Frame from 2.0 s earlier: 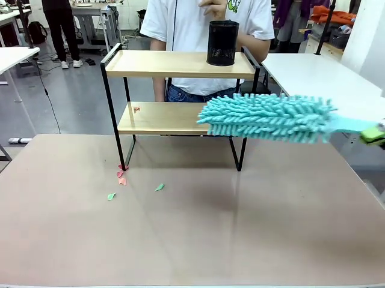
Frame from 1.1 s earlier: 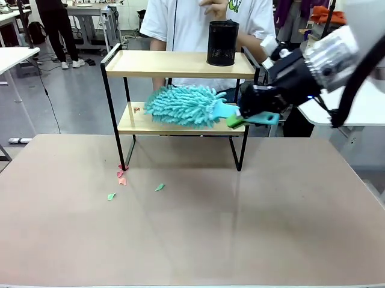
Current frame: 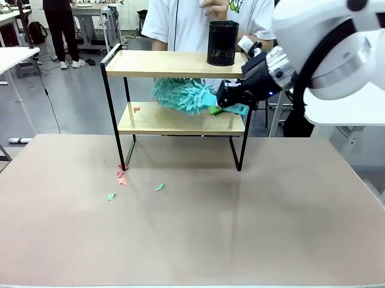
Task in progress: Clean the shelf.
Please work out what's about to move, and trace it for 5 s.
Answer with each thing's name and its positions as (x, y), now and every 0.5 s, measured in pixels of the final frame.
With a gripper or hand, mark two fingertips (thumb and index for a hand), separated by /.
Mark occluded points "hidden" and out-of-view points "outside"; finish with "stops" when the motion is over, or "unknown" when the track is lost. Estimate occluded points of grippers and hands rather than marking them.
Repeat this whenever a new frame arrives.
turquoise microfiber duster: (192, 97) (173, 98) (154, 103) (135, 108) (147, 109) (200, 121) (287, 117) (344, 123) (353, 125) (355, 126) (357, 125)
orange paper scrap: (137, 109) (137, 109) (106, 138) (76, 167) stops
white digital clock: hidden hidden hidden hidden hidden hidden hidden hidden (224, 35) (204, 80) (200, 102)
hand on the right: (206, 15)/(200, 7) (206, 15)/(200, 7) (206, 15)/(200, 7) (206, 15)/(200, 7) (206, 15)/(200, 7) (207, 15)/(202, 7) (208, 15)/(203, 7) (210, 17)/(204, 7) (211, 20)/(206, 15) (205, 68)/(206, 77) (197, 84)/(212, 95)
robot's right gripper: (215, 115)/(212, 114) (192, 117)/(190, 116) (180, 125)/(177, 124) (161, 128)/(158, 126) (174, 126)/(172, 124) (235, 138)/(233, 136) (365, 137)/(366, 134) outside outside outside outside

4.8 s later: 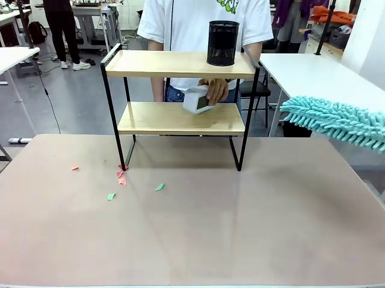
turquoise microfiber duster: (356, 127) (357, 122) (335, 176) (320, 209) (305, 210) (249, 196) (200, 182) (185, 170) (182, 166) stops
hand on the right: (199, 83)/(208, 98) (195, 84)/(217, 89) outside outside outside outside outside outside outside outside outside
robot's left gripper: outside outside outside (30, 201)/(55, 205) (48, 190)/(67, 196) (123, 180)/(128, 190) (135, 169)/(141, 184) (136, 170)/(146, 187) (140, 179)/(146, 188) (140, 184)/(144, 190) (142, 186)/(144, 189)
robot's right gripper: outside outside outside outside outside (333, 187)/(337, 185) (293, 169)/(294, 166) (271, 163)/(272, 160) (268, 160)/(270, 157) stops

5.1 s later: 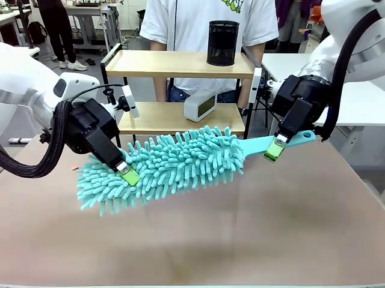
turquoise microfiber duster: (181, 167) (176, 171) (134, 142) (40, 67) (37, 84) (49, 104) (45, 103) (45, 101) (71, 78) (96, 54) (122, 30)
hand on the left: outside outside outside outside (114, 113)/(118, 119) (62, 68)/(71, 84) (81, 74)/(74, 77) (81, 73)/(73, 76) (97, 73)/(97, 77) (114, 73)/(121, 79) (131, 73)/(145, 80)
robot's left gripper: (141, 186)/(144, 189) (140, 188)/(142, 191) (98, 177)/(102, 179) outside/(5, 101) (34, 95)/(37, 100) (54, 108)/(56, 113) (51, 107)/(53, 112) (46, 100)/(54, 118) (46, 99)/(53, 118) (11, 103)/(30, 134) (37, 125)/(57, 155)
robot's right gripper: (268, 160)/(270, 157) (269, 164)/(279, 144) (307, 150)/(323, 126) (343, 155)/(363, 125) (337, 158)/(356, 128) (337, 157)/(357, 127) (337, 157)/(357, 127) (337, 157)/(357, 127) (337, 157)/(357, 127) (337, 157)/(357, 127) (290, 127)/(305, 92)

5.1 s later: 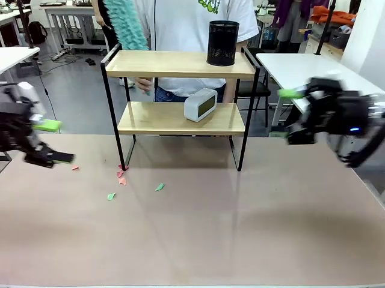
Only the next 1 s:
turquoise microfiber duster: (129, 29) (153, 29) (160, 30)
hand on the left: (138, 74)/(151, 83) (164, 78)/(170, 89) (170, 77)/(176, 86)
robot's left gripper: (58, 130)/(73, 159) (81, 132)/(92, 160) (76, 132)/(87, 160)
robot's right gripper: (269, 131)/(278, 97) (243, 158)/(241, 128) (245, 153)/(244, 123)

